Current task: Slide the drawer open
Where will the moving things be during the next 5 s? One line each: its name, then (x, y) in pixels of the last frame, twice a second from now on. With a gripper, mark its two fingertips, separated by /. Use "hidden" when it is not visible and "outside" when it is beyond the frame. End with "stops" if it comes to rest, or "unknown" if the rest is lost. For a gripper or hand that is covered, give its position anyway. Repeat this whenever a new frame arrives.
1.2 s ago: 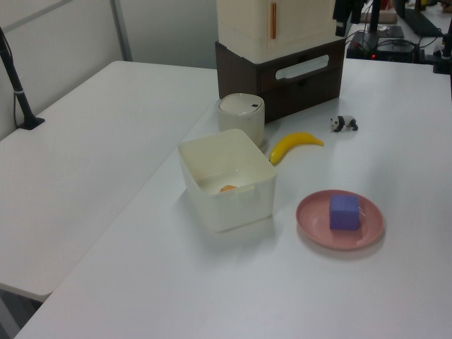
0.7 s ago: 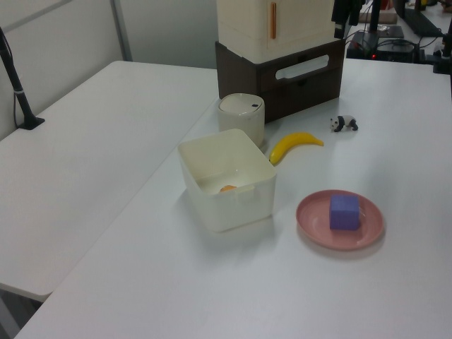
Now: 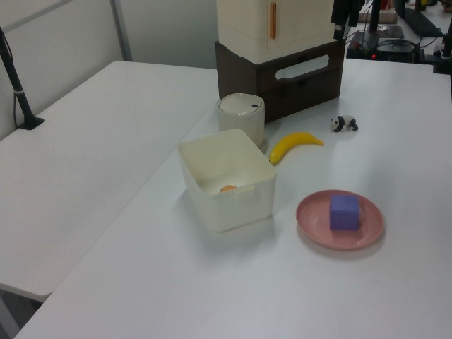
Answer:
gripper: (352, 25)/(339, 37) (351, 26)/(338, 38) (351, 26)/(338, 39) (349, 30)/(335, 43) (331, 44)/(319, 60) (319, 51)/(307, 67) (315, 59)/(306, 77) (314, 59)/(316, 78) (307, 65)/(311, 85) (306, 68)/(310, 88) (305, 74)/(306, 94)

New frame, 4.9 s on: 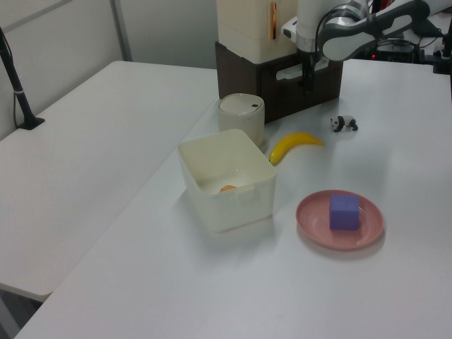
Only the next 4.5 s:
brown drawer with white handle: (302, 68) (302, 69) (303, 70) (304, 73) (305, 74) (308, 76) stops
gripper: (305, 72)/(307, 92) (305, 75)/(302, 96) (307, 77)/(300, 97) (301, 82)/(294, 102) (300, 84)/(292, 104) (302, 89)/(293, 110) (303, 87)/(295, 107) (313, 69)/(301, 87) (331, 46)/(313, 58) (342, 33)/(323, 42)

